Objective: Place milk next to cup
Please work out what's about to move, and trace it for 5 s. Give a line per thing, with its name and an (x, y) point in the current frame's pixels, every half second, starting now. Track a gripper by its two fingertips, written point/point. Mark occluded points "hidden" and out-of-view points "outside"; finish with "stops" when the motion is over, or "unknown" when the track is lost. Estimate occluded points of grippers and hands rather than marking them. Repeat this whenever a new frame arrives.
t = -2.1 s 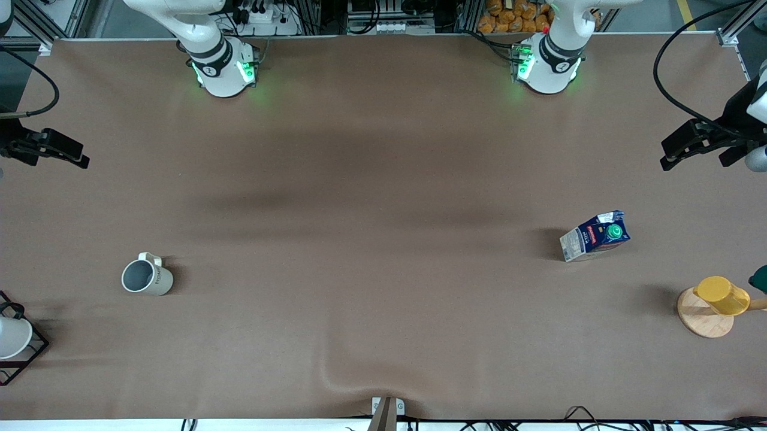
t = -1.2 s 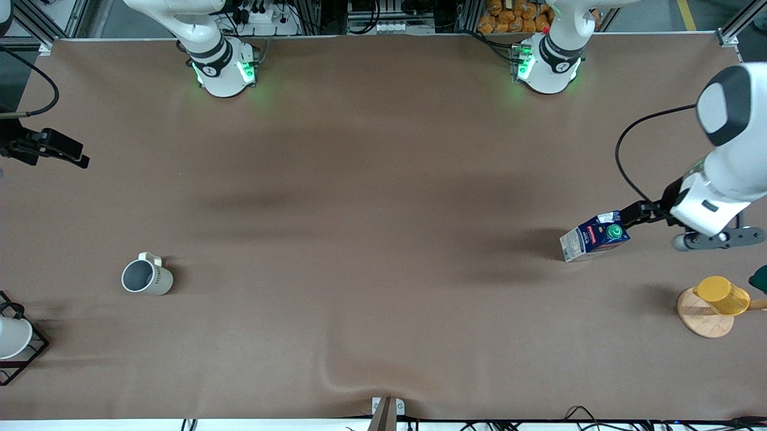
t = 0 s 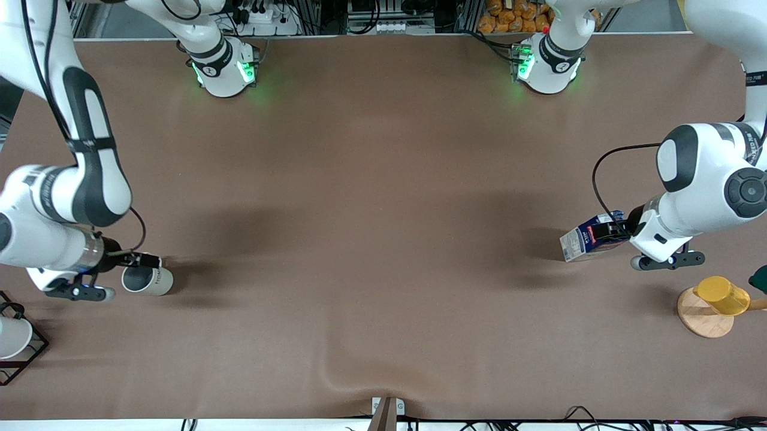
grey mug: (146, 275) (147, 275) (148, 275) (178, 278) (215, 282) (255, 283) (314, 271) (374, 259) stops
blue and white milk carton: (594, 237) (594, 237) (594, 237) (594, 238) (594, 239) (593, 238) (582, 230) (572, 222) (555, 216) (508, 209) (445, 203)
robot's left gripper: (598, 237)/(634, 232) (595, 235)/(631, 230) (595, 231)/(626, 226) (600, 230)/(619, 226) (607, 233)/(628, 230) (598, 226)/(621, 224) (593, 214)/(617, 212) (577, 209)/(600, 206) (557, 204)/(579, 201) (515, 192)/(536, 187) (442, 185)/(464, 184)
robot's right gripper: (121, 261)/(155, 264) (135, 275)/(167, 278) (142, 281)/(171, 281) (155, 285)/(158, 284) (183, 286)/(185, 285) (273, 270)/(274, 269) (345, 259)/(346, 257) (378, 247)/(379, 244) (379, 250)/(387, 235) (359, 263)/(377, 233) (241, 277)/(273, 250)

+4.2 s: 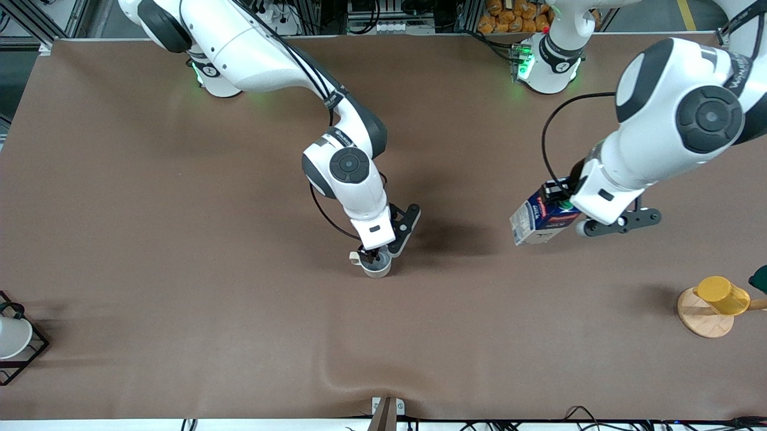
blue and white milk carton: (545, 213) (482, 207) (424, 202) (396, 206) (387, 211) (382, 215) stops
robot's left gripper: (547, 202)/(570, 197) (484, 186)/(506, 182) (421, 185)/(442, 185) (388, 189)/(408, 188) (379, 197)/(398, 196) (374, 203)/(393, 203) (365, 203)/(400, 202) (377, 196)/(418, 194) (503, 194)/(547, 179) (608, 196)/(655, 184) (650, 186)/(701, 177)
robot's right gripper: (377, 257)/(389, 233) (317, 271)/(341, 241) (199, 265)/(235, 240) (134, 233)/(175, 216) (80, 195)/(125, 187) (45, 163)/(92, 162) (31, 159)/(79, 160) stops

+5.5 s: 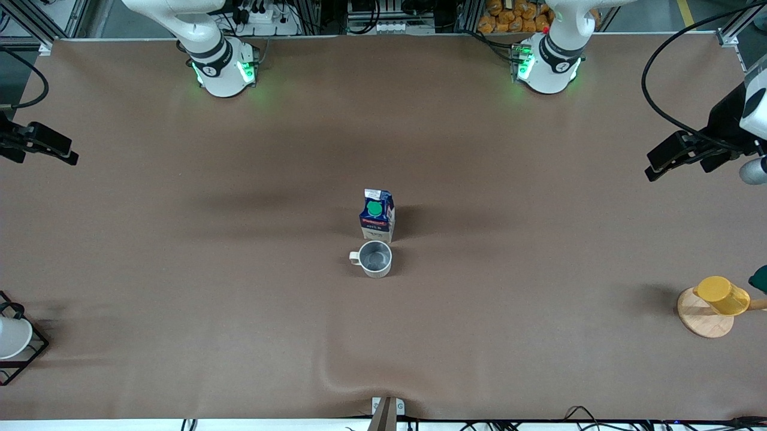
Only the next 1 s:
robot's left gripper: (651, 177)/(701, 168) (644, 161)/(696, 155) (647, 152)/(699, 145)

